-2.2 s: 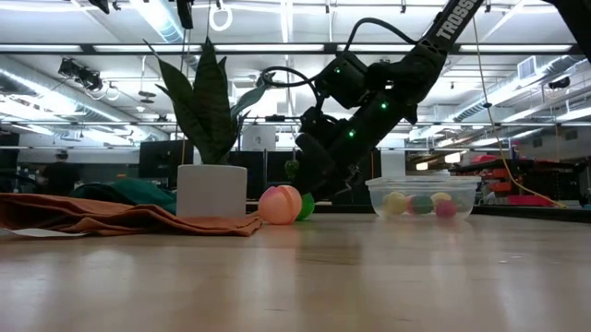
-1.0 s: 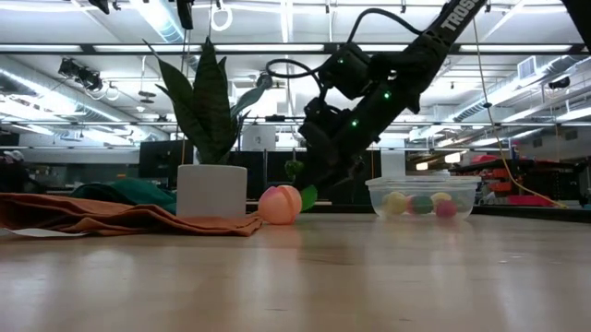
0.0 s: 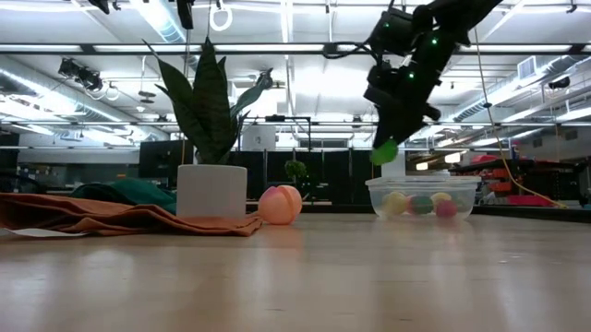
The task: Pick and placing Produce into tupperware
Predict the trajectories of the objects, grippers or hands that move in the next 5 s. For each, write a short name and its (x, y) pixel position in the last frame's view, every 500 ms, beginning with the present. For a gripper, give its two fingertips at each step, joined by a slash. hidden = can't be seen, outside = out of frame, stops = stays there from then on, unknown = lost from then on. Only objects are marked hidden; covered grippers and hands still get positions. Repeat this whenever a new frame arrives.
light green toy fruit: (384, 152) (410, 163) (418, 182) (421, 197) stops
robot's right gripper: (378, 147)/(388, 148) (404, 158)/(418, 159) (409, 179)/(422, 180) (408, 188)/(425, 188) (403, 185)/(424, 186) (378, 151)/(395, 157) (342, 90)/(351, 103) (341, 98)/(349, 111) (314, 159)/(325, 165) (282, 163)/(305, 170) (269, 177)/(299, 183)

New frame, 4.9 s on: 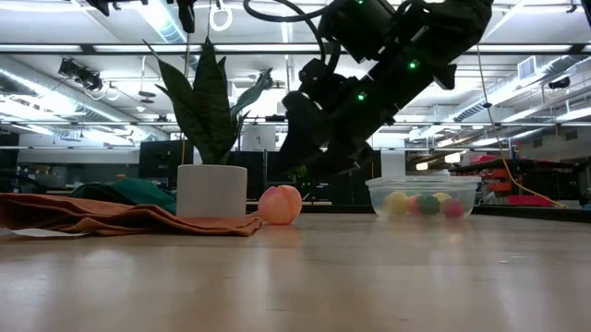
toy peach: (280, 205) (280, 205) (285, 201) (299, 184) (320, 159) (360, 130) (386, 139) (396, 152) (399, 158) (401, 166) (403, 174)
robot's right gripper: (274, 174)/(303, 180) (250, 200)/(284, 197) (261, 209)/(294, 208) (268, 207)/(288, 205) (304, 163)/(319, 161) (355, 135)/(368, 132) (380, 143)/(394, 141) (382, 157)/(398, 160) (395, 170)/(412, 173) (389, 180)/(406, 183) (391, 183)/(408, 187)

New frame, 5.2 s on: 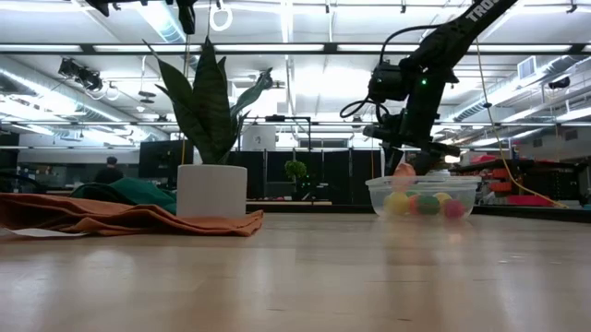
toy peach: (404, 177) (403, 182) (403, 188) (398, 195) (391, 201) stops
robot's right gripper: (390, 183)/(407, 186) (390, 183)/(407, 186) (388, 197)/(406, 201) (385, 197)/(406, 201) (386, 185)/(405, 188) (396, 118)/(403, 122) (396, 96)/(396, 96) (391, 57)/(391, 57) (430, 22)/(430, 22) outside (466, 18)/(466, 18)

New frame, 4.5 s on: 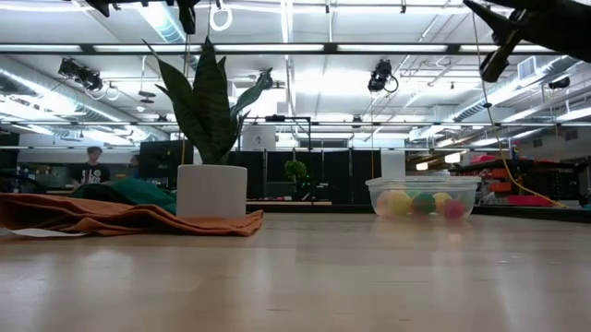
robot's right gripper: outside (466, 18)/(466, 18) (462, 41)/(462, 41) (469, 54)/(469, 54) (470, 82)/(470, 82) stops

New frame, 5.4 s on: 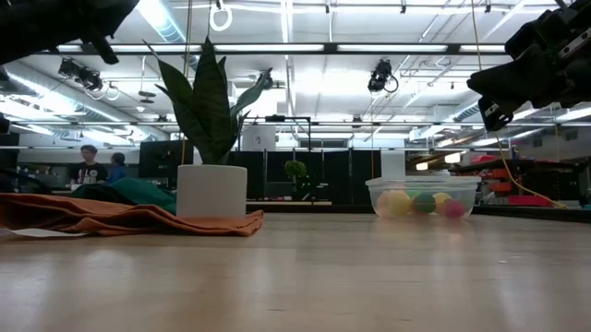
robot's left gripper: outside (160, 36)/(159, 36) (163, 81)/(163, 81) (156, 97)/(156, 97) stops

